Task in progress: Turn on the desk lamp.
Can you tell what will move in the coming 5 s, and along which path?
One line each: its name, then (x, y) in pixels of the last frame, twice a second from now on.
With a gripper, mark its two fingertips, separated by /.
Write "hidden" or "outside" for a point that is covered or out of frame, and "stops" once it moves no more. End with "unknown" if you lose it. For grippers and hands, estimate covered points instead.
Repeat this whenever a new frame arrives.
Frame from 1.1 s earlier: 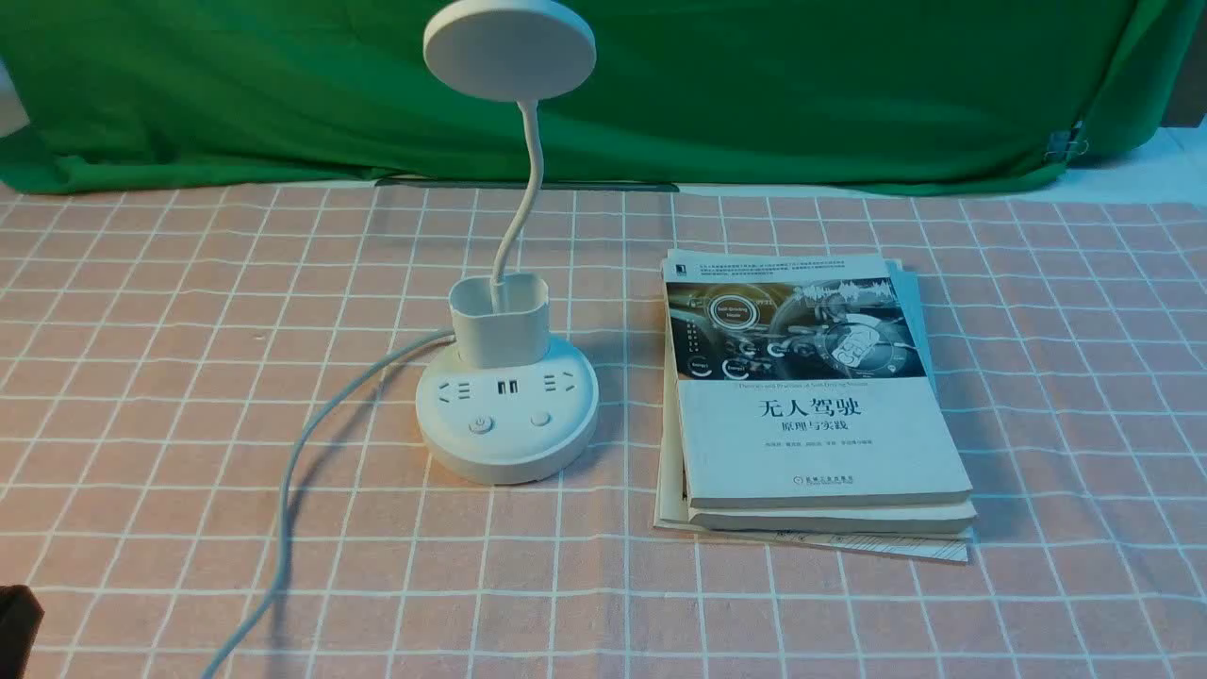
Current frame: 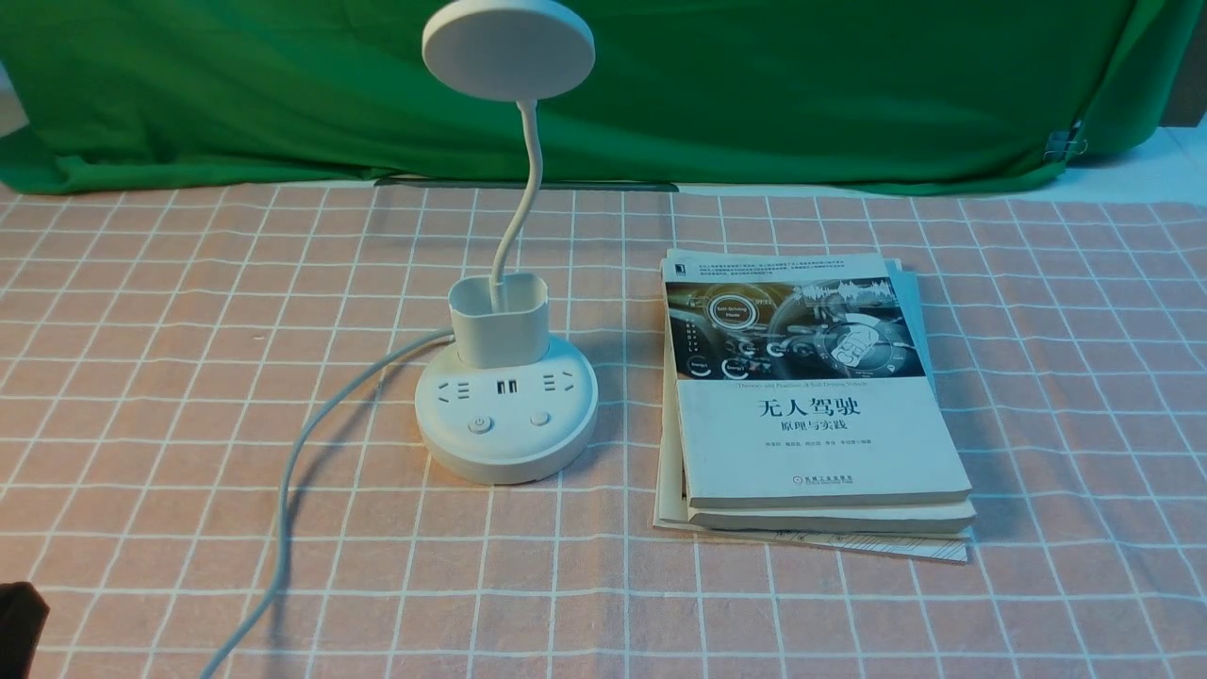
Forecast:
robot's left gripper: (11, 600)/(16, 600) outside outside (138, 378)/(143, 379) (467, 417)/(470, 418) (541, 398)/(543, 399) (543, 406)/(545, 408) (542, 416)/(545, 417) (537, 430)/(539, 431) (550, 408)/(552, 409) (519, 413)/(521, 415)

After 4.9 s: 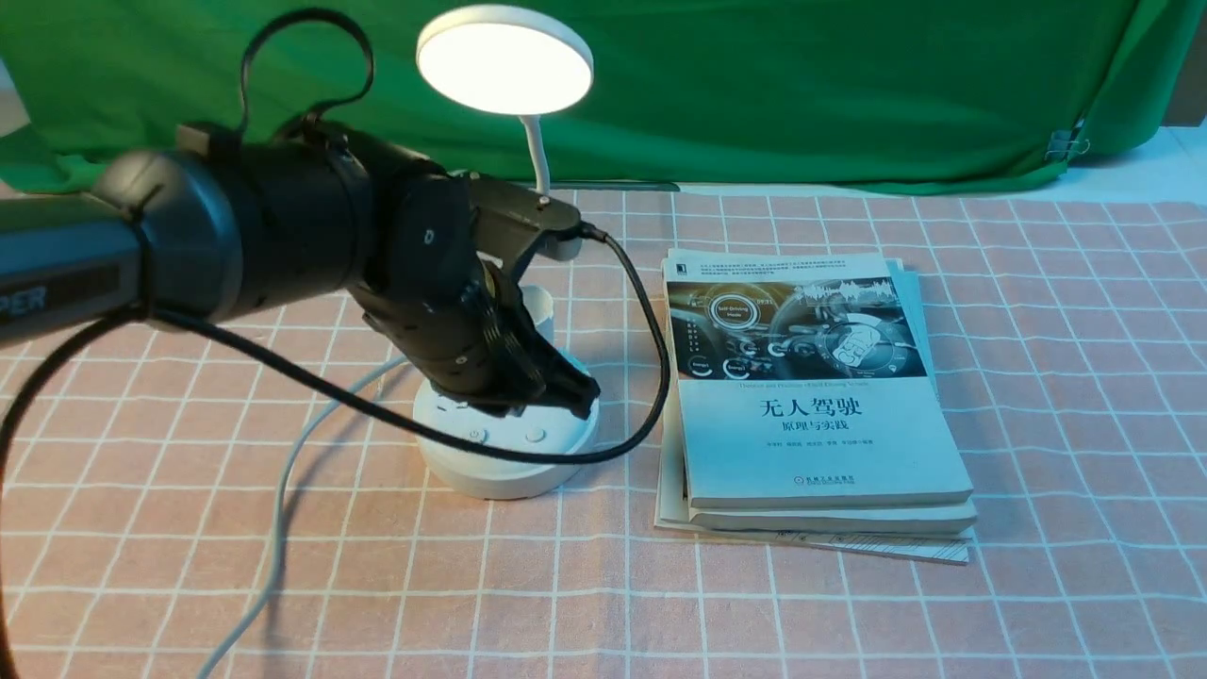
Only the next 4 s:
robot's left gripper: (522, 402)/(525, 403) (417, 435)/(421, 436) (199, 402)/(204, 403) (74, 387)/(78, 389) outside outside outside stops

